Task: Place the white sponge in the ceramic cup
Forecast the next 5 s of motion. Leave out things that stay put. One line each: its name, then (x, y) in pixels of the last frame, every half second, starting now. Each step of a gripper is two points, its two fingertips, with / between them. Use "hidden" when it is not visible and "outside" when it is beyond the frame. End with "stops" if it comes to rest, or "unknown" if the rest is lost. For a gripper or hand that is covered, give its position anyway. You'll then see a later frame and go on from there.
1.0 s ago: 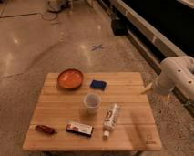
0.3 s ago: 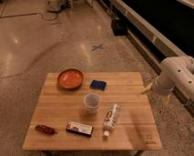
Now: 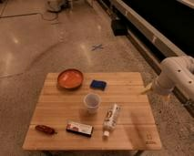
robot's right gripper: (161, 102)/(139, 93) (160, 101)/(138, 92) (144, 92)/(125, 89) (132, 88)/(115, 89) (122, 84)/(108, 88) (121, 83)/(107, 87) (121, 81)/(108, 87) (115, 77)/(104, 86) (109, 78)/(100, 89) (104, 79)/(97, 89) (101, 81)/(97, 88)

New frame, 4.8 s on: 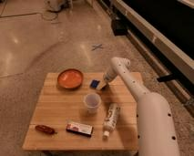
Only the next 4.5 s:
blue and white sponge: (99, 85) (99, 84) (103, 81) (107, 80) (104, 85) (99, 92) (95, 98) (93, 99) stops
robot's right gripper: (103, 80)/(97, 89) (100, 83)/(98, 86) (104, 81)/(103, 82) (108, 80)/(108, 80) (107, 83)/(107, 84) (101, 93)/(100, 94) (97, 98)/(96, 99) (98, 95)/(93, 105) (98, 91)/(90, 106) (100, 87)/(92, 102)

